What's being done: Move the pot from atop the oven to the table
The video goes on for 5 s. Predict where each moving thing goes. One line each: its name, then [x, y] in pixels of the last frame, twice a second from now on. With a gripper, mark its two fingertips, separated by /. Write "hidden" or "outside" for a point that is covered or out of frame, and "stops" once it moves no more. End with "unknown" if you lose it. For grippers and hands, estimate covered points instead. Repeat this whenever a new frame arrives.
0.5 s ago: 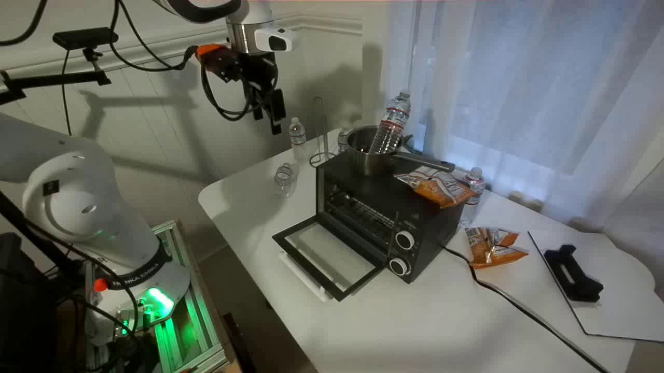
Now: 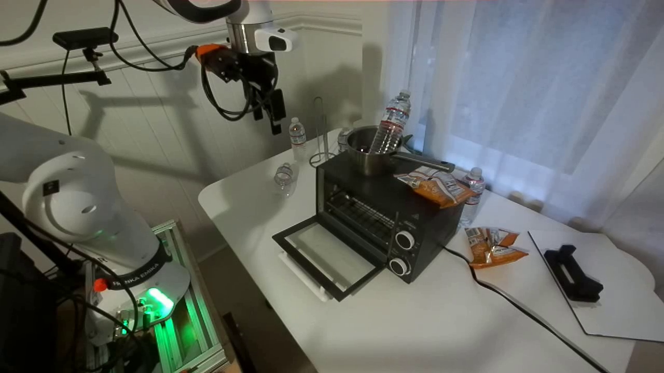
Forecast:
gripper: [278, 133]/[261, 121] [278, 133]/[261, 121] [282, 135]/[269, 120] [312, 144]/[310, 126] [340, 155]/[345, 134] [350, 162]/[361, 141] [351, 170]/[364, 149] [355, 174]/[364, 161] [362, 167]/[364, 164] stops

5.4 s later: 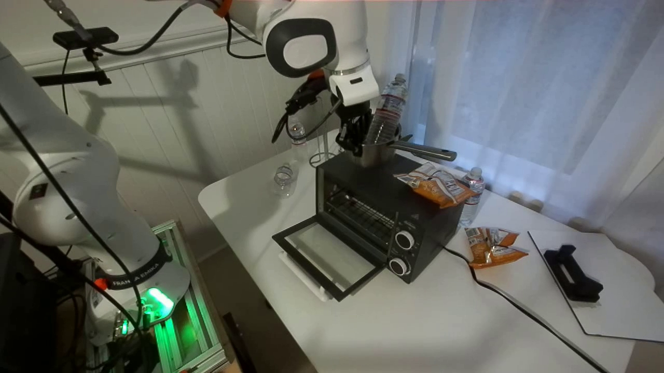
steel pot with long handle: [376, 143] [374, 133] [383, 143] [408, 182] [429, 235] [447, 277] [442, 289] [437, 302] [433, 313] [438, 316] [439, 316]
water bottle with red label: [387, 113] [386, 101] [403, 112] [439, 154] [466, 214] [486, 263] [466, 271] [446, 279] [436, 288] [441, 295] [442, 296]
gripper: [359, 157]/[360, 155] [355, 147]/[356, 145] [356, 155]/[358, 154] [368, 187]/[371, 186] [384, 240]/[388, 239] [405, 285]/[409, 284] [409, 299]/[412, 298] [401, 303]/[404, 302] [396, 315]/[399, 315] [402, 318]/[417, 313] [406, 303]/[440, 285]

